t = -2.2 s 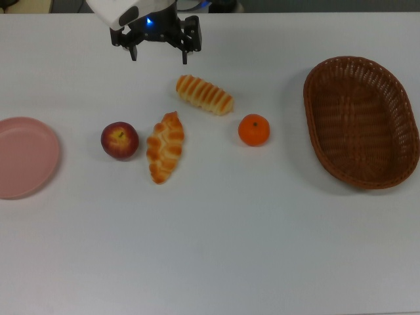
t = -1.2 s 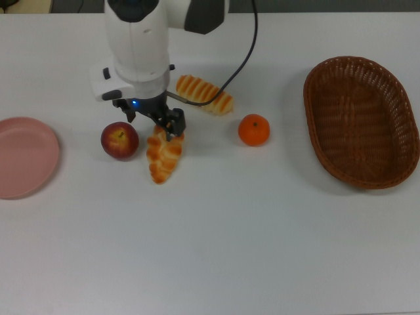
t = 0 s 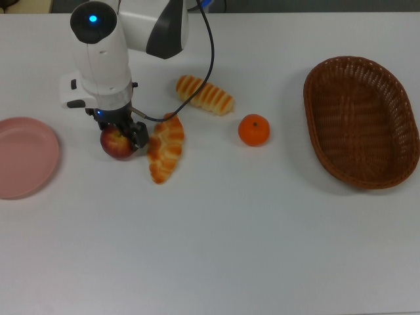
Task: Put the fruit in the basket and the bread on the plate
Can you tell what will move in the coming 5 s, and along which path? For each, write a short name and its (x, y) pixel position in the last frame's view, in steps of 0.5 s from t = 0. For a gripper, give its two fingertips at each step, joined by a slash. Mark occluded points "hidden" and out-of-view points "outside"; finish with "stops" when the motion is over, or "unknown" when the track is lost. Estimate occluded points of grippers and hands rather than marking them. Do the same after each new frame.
red apple: (119, 140) (129, 137) (207, 114) (315, 90) (336, 96) (377, 116) (369, 120) (372, 113) (368, 111) (366, 111) (370, 110)
braided golden bread: (165, 147) (165, 147) (165, 147) (165, 147) (165, 147) (165, 147) (165, 147) (165, 147) (165, 147) (159, 149) (122, 151)
gripper: (106, 129)/(136, 148) (104, 134)/(133, 152) (192, 108)/(230, 117) (299, 81)/(337, 82) (321, 78)/(358, 80) (308, 84)/(347, 89) (197, 111)/(236, 123) (157, 123)/(194, 135) (146, 124)/(180, 137) (150, 132)/(178, 143) (128, 141)/(138, 147)

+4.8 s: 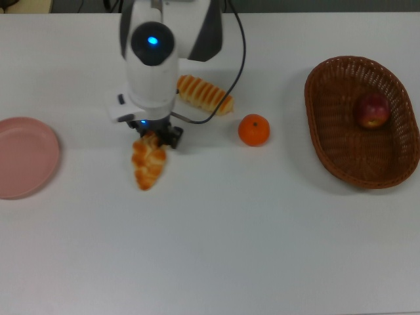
braided golden bread: (150, 154) (72, 147) (17, 133) (12, 142) (14, 139) stops
orange: (254, 130) (254, 130) (254, 130) (254, 130) (254, 130) (254, 130) (254, 130) (253, 130) (258, 130) (266, 129) (289, 120)
gripper: (146, 138)/(162, 145) (78, 132)/(85, 137) (20, 122)/(24, 128) (9, 129)/(18, 141) outside/(20, 127) (56, 92)/(93, 105) (174, 108)/(213, 115) (225, 120)/(262, 127) (245, 131)/(280, 137) (248, 132)/(277, 139) (264, 122)/(297, 131)

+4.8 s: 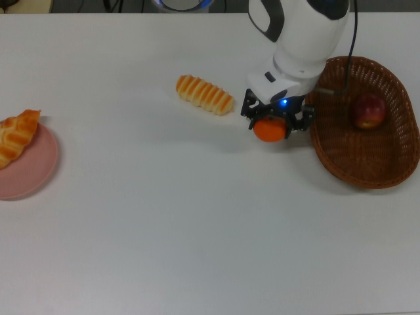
orange: (270, 125) (322, 110) (362, 130) (380, 138) stops
striped bread roll: (205, 95) (205, 95) (205, 95) (205, 95) (205, 95) (205, 95) (205, 95) (205, 95) (205, 95) (192, 108) (103, 94)
gripper: (253, 128)/(284, 135) (301, 110)/(335, 118) (315, 107)/(355, 114) (285, 81)/(324, 86) (195, 89)/(231, 76) (182, 106)/(209, 89) (184, 102)/(209, 83) (197, 97)/(218, 78) (197, 105)/(218, 88) (186, 115)/(203, 110) (99, 98)/(114, 101)

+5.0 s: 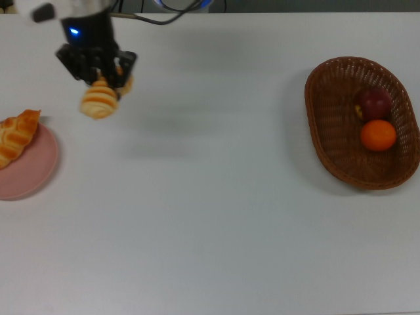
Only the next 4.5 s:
striped bread roll: (107, 92) (51, 123) (17, 140) (15, 153) (21, 165) (23, 169) stops
gripper: (105, 100)/(120, 102) (52, 126)/(62, 133) (8, 138)/(14, 146) outside/(7, 157) (11, 132)/(34, 157) (100, 81)/(141, 92) (144, 73)/(188, 78) (135, 65)/(180, 71) (125, 62)/(171, 68) (122, 61)/(167, 68)

